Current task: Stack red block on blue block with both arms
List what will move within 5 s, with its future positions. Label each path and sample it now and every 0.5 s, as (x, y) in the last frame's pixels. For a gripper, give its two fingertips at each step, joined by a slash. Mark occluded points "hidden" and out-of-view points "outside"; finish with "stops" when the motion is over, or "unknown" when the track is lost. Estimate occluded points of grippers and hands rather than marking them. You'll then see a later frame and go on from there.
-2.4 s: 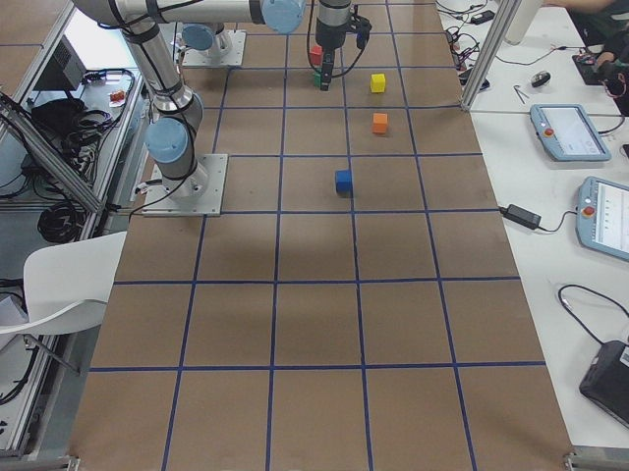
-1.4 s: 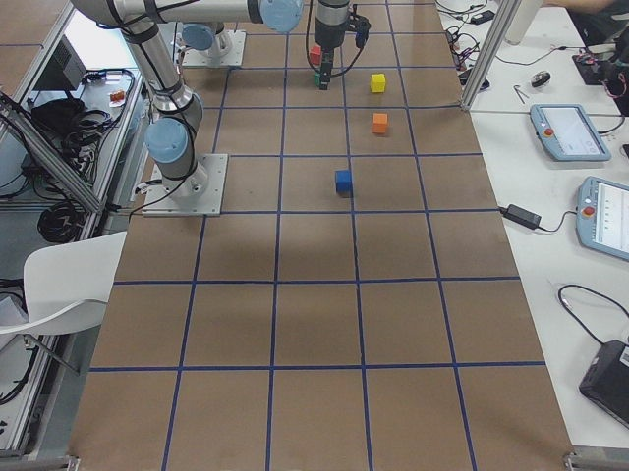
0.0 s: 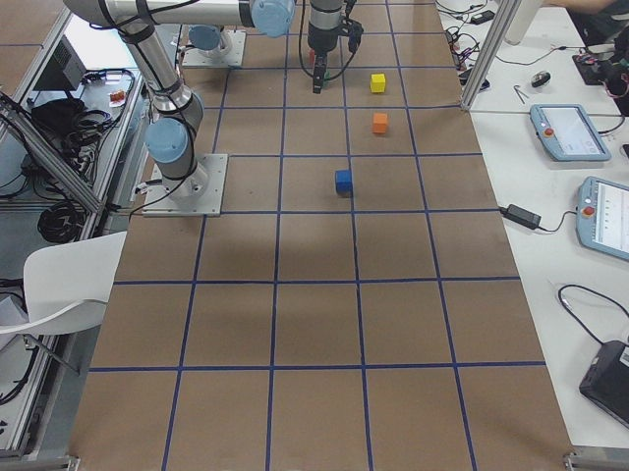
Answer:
red block: (317, 56) (317, 56) hidden hidden (330, 48) (348, 59) (351, 81) (351, 97) (352, 100) stops
robot's left gripper: (328, 29)/(323, 40) (321, 43)/(315, 54) (320, 47)/(314, 58) (319, 51)/(315, 58) (331, 45)/(329, 52) (349, 56)/(349, 64) (352, 83)/(353, 92) (348, 96)/(349, 105) (354, 90)/(355, 102) (358, 49)/(357, 62) outside/(343, 5)
robot's right gripper: (319, 72)/(317, 93) (320, 72)/(318, 92) (320, 72)/(318, 93) (320, 72)/(318, 93) (320, 72)/(318, 92) (320, 72)/(318, 92) (320, 72)/(317, 93) (319, 73)/(317, 93) (320, 74)/(317, 94) (320, 76)/(318, 96) (331, 82)/(328, 102)

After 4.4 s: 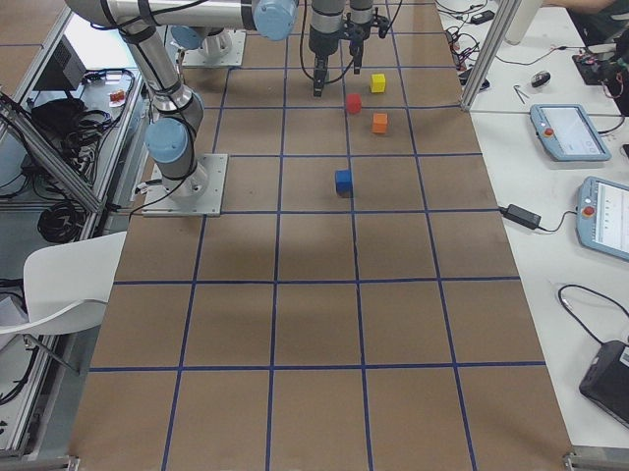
robot's left gripper: (357, 57)/(357, 71) outside/(346, 12) outside stops
robot's right gripper: (320, 75)/(318, 96) (328, 81)/(326, 102) (344, 85)/(337, 104) (351, 78)/(348, 97) (355, 77)/(354, 96) (354, 84)/(354, 101) (351, 86)/(353, 103) (351, 92)/(353, 109) stops

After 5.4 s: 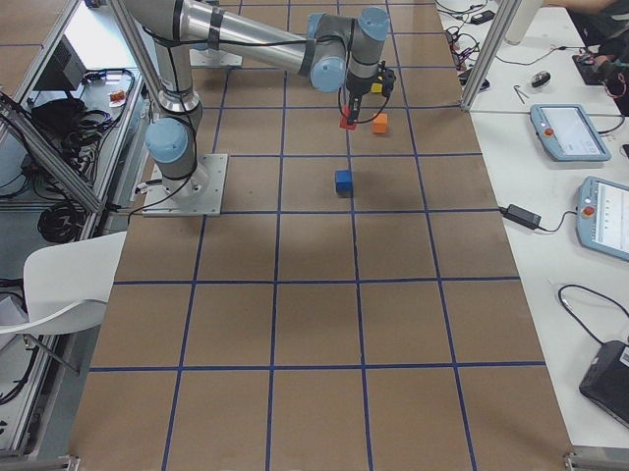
red block: (348, 119) (346, 136) (344, 152) (342, 167) stops
robot's right gripper: (351, 112)/(350, 124) (350, 134)/(351, 147) (346, 156)/(348, 169) (343, 160)/(346, 173) (341, 162)/(344, 175) (342, 163)/(345, 175) (343, 163)/(344, 176) (344, 158)/(344, 178) (352, 140)/(352, 163) (348, 105)/(346, 128) (340, 84)/(338, 105)

